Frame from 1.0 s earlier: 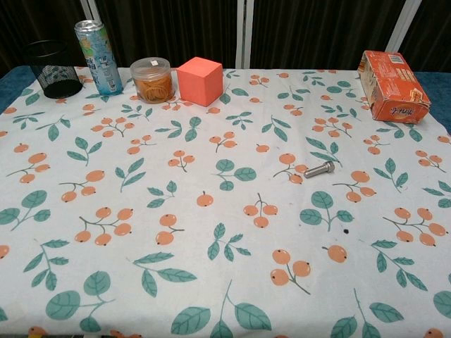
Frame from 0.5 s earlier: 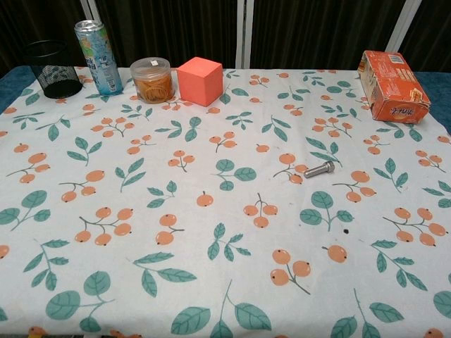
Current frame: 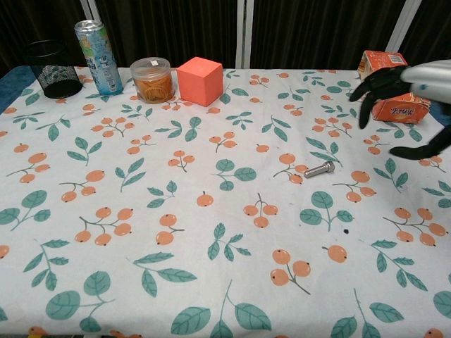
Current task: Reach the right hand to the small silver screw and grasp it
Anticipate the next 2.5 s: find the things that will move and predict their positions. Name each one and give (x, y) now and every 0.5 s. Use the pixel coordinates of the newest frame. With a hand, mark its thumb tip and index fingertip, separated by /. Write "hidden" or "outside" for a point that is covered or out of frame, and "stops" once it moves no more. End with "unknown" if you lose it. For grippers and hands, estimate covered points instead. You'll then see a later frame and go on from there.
small silver screw: (319, 170) (319, 170) (319, 170) (315, 165) (314, 162) (316, 161)
robot hand: (391, 151)/(362, 127) (327, 171)/(309, 156) (316, 177)/(305, 168) (309, 173)/(302, 167) (318, 156)/(311, 149) (321, 160)/(300, 140)

